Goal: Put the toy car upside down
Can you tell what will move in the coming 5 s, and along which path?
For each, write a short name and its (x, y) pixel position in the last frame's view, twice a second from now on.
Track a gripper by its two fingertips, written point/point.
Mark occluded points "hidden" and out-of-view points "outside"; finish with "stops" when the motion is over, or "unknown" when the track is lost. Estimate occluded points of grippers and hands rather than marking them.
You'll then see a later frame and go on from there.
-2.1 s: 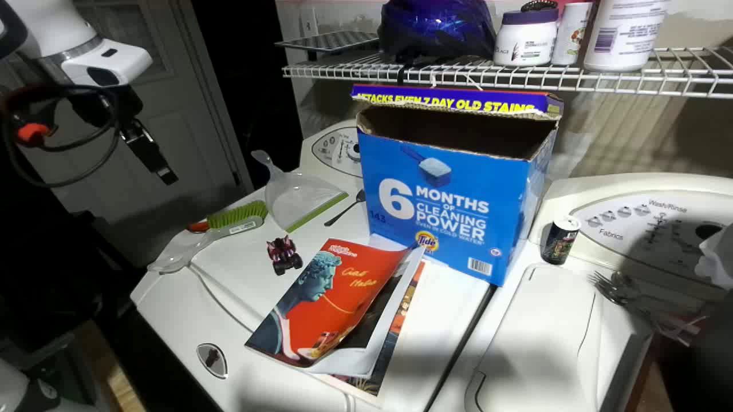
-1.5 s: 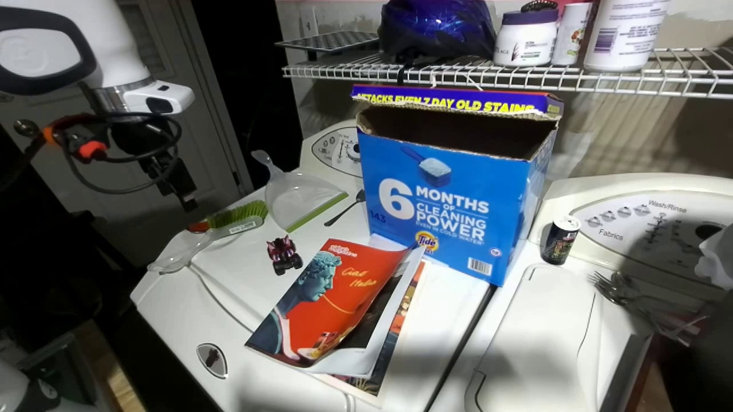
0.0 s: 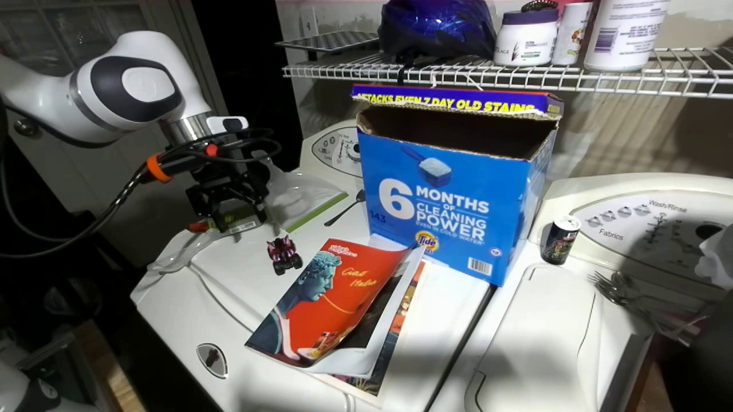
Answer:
red toy car: (284, 254) (284, 254) (284, 254) (285, 255) (287, 257) (287, 257) (287, 255) (282, 242) (281, 234) (281, 229) (282, 225)
gripper: (263, 221)/(227, 231) (280, 231)/(241, 242) (294, 236)/(255, 248) (298, 244)/(269, 252) (304, 244)/(270, 252) (305, 247)/(266, 258) (299, 257)/(278, 263) (294, 246)/(273, 249) (285, 232)/(265, 234) (288, 230)/(268, 231) (291, 225)/(272, 226)

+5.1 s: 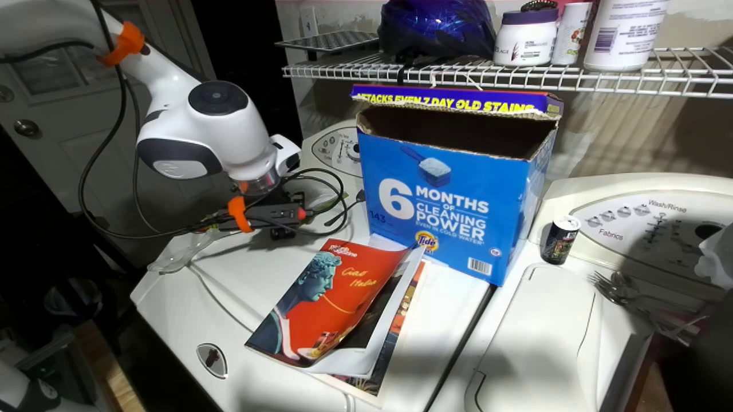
gripper: (291, 224)/(272, 226) (287, 222)/(269, 223) (289, 234)/(255, 237) (301, 231)/(264, 236) (303, 223)/(266, 225) (297, 210)/(262, 205) (293, 207)/(262, 199) (294, 212)/(265, 204) (296, 222)/(268, 213) (300, 220)/(273, 212) (298, 223)/(281, 217)

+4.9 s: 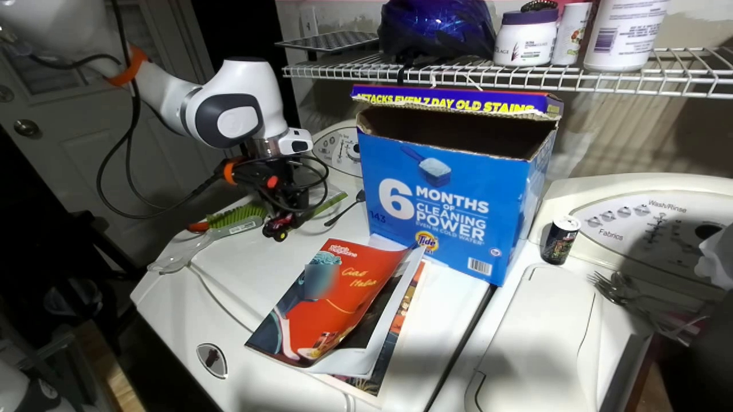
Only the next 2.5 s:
red toy car: (282, 225) (277, 227) (276, 229) (272, 236) (266, 246) (266, 245)
gripper: (298, 223)/(281, 218) (292, 219)/(274, 215) (282, 222)/(263, 217) (274, 238)/(253, 234) (273, 248)/(244, 241) (273, 226)/(240, 220)

